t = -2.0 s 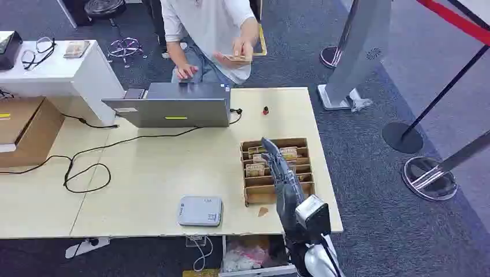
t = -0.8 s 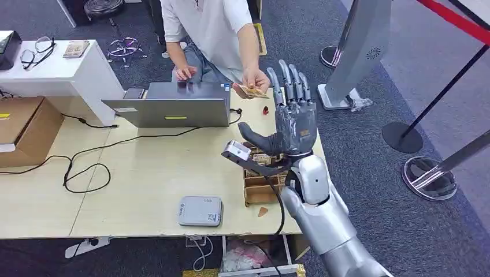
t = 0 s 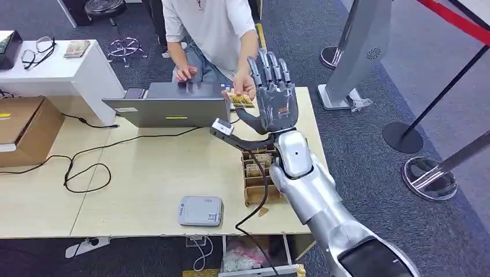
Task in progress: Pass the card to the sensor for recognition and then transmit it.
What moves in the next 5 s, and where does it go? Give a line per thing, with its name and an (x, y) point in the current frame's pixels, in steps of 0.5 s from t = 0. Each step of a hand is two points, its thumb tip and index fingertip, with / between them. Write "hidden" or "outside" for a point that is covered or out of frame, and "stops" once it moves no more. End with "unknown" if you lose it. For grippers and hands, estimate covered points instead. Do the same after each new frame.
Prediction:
yellow printed card: (240, 100) (245, 103) (243, 102) (242, 99) (240, 98) (230, 109) (196, 152) (182, 172) (180, 186) (184, 192) (192, 197)
robot hand: (238, 109)/(250, 58) (246, 111)/(245, 61) (244, 109)/(242, 61) (244, 100)/(242, 74) (242, 97)/(242, 85) (232, 109)/(236, 97) (199, 149)/(206, 133) (185, 167)/(188, 152) (185, 180)/(185, 166) (187, 188)/(186, 172) (195, 196)/(190, 181)
human hand on the left: (196, 70)/(190, 78) (195, 70)/(188, 78) (195, 70)/(188, 78) (194, 70)/(188, 78) (194, 69)/(187, 77) (192, 69)/(184, 75) (179, 69)/(169, 74) (141, 77)/(134, 83) (127, 86)/(124, 96) (128, 85)/(124, 95) (138, 84)/(126, 90)
human hand on the right: (239, 94)/(233, 96) (243, 97)/(237, 99) (242, 97)/(235, 99) (240, 90)/(233, 96) (238, 55)/(242, 55) (245, 31)/(261, 23) (273, 95)/(279, 100) stops

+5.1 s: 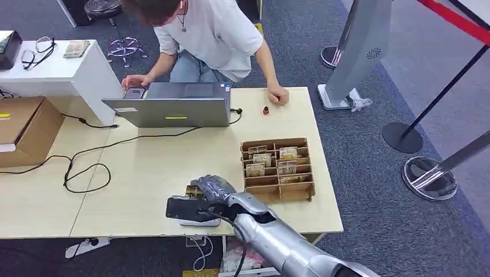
yellow printed card: (194, 197) (185, 201) (188, 201) (194, 202) (199, 202) (199, 204) (194, 208) (192, 211) (187, 203) (179, 175) (185, 140)
robot hand: (196, 198)/(191, 183) (188, 201)/(181, 186) (191, 202)/(184, 187) (196, 203)/(190, 187) (201, 203)/(196, 187) (199, 204)/(194, 189) (195, 209)/(190, 193) (192, 212)/(188, 195) (187, 204)/(184, 188) (180, 176)/(178, 160) (185, 143)/(185, 121)
human hand on the left: (140, 84)/(126, 89) (135, 85)/(126, 90) (137, 86)/(126, 90) (141, 87)/(127, 89) (145, 88)/(128, 89) (145, 88)/(127, 89) (145, 89)/(128, 88) (145, 87)/(127, 87) (166, 73)/(153, 79) (206, 64)/(200, 71) (213, 68)/(209, 75)
human hand on the right: (270, 96)/(276, 102) (270, 96)/(276, 102) (271, 95)/(277, 100) (271, 94)/(278, 97) (272, 93)/(279, 95) (250, 67)/(254, 75) (240, 56)/(224, 71) (257, 85)/(232, 93) (263, 99)/(239, 106) (255, 85)/(230, 95) (242, 67)/(219, 79)

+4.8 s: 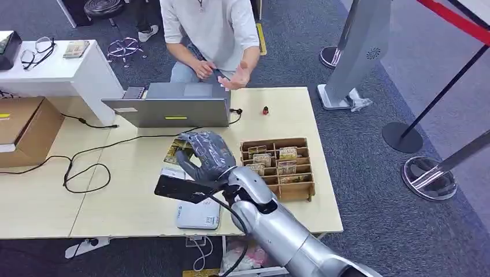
yellow printed card: (178, 152) (194, 122) (210, 92) (235, 60) (254, 41) hidden hidden (283, 100) stops
robot hand: (179, 154)/(179, 136) (194, 127)/(194, 97) (209, 100)/(210, 58) (212, 94)/(224, 46) (217, 107)/(239, 59) (241, 133)/(259, 87) (271, 164)/(282, 118) (290, 184)/(290, 139) (291, 185)/(281, 142) stops
human hand on the left: (214, 67)/(210, 74) (212, 69)/(207, 76) (210, 71)/(205, 78) (208, 70)/(203, 78) (206, 69)/(202, 77) (204, 70)/(200, 79) (201, 74)/(197, 85) (200, 76)/(195, 88) stops
human hand on the right: (245, 66)/(220, 80) (238, 68)/(217, 79) (230, 70)/(215, 79) (241, 56)/(235, 64) (264, 63)/(268, 70) (278, 97)/(285, 104) stops

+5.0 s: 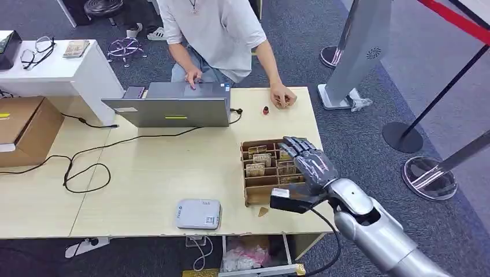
robot hand: (289, 187)/(279, 145) (292, 187)/(280, 147) (291, 184)/(280, 148) (287, 178)/(279, 149) (281, 169)/(277, 148) (278, 164)/(276, 149) (279, 161)/(278, 148) (287, 161)/(285, 144) (294, 171)/(288, 142) (296, 181)/(289, 139) (297, 176)/(289, 140)

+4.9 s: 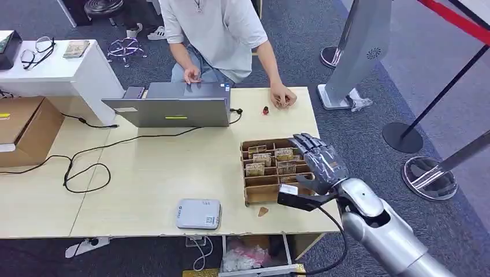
yellow printed card: (287, 168) (287, 168) (287, 168) (287, 168) (287, 168) (287, 168) (287, 168) (287, 167) (287, 167) (287, 166) (277, 138)
robot hand: (297, 178)/(289, 138) (296, 170)/(289, 145) (289, 165)/(282, 141) (283, 161)/(275, 138) (283, 164)/(275, 142) (285, 170)/(276, 148) (286, 176)/(277, 155) (285, 175)/(278, 156) (284, 172)/(279, 156) (282, 169)/(280, 156) (273, 141)/(271, 129)
human hand on the right: (277, 100)/(283, 105) (277, 100)/(283, 105) (277, 100)/(283, 105) (277, 100)/(283, 105) (277, 100)/(283, 105) (277, 100)/(283, 105) (277, 100)/(283, 105) (277, 100)/(283, 105) (277, 100)/(283, 105) (277, 100)/(283, 105) (269, 92)/(271, 98)

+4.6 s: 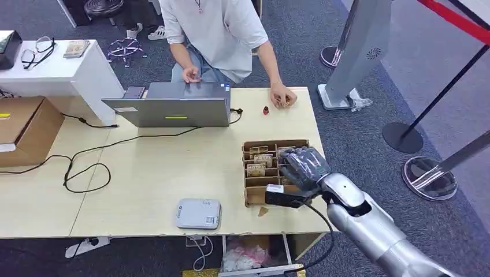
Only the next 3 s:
yellow printed card: (287, 166) (274, 130) (261, 95) (253, 73) hidden hidden (279, 91)
robot hand: (282, 168)/(280, 156) (270, 134)/(269, 122) (259, 99)/(257, 87) (245, 84)/(246, 59) (229, 97)/(237, 39) (247, 96)/(267, 51) (270, 116)/(286, 68)
human hand on the right: (277, 100)/(283, 105) (267, 90)/(269, 97) (256, 80)/(255, 89) (253, 72)/(251, 82) (260, 67)/(263, 76) (273, 90)/(279, 94) (273, 93)/(279, 96)

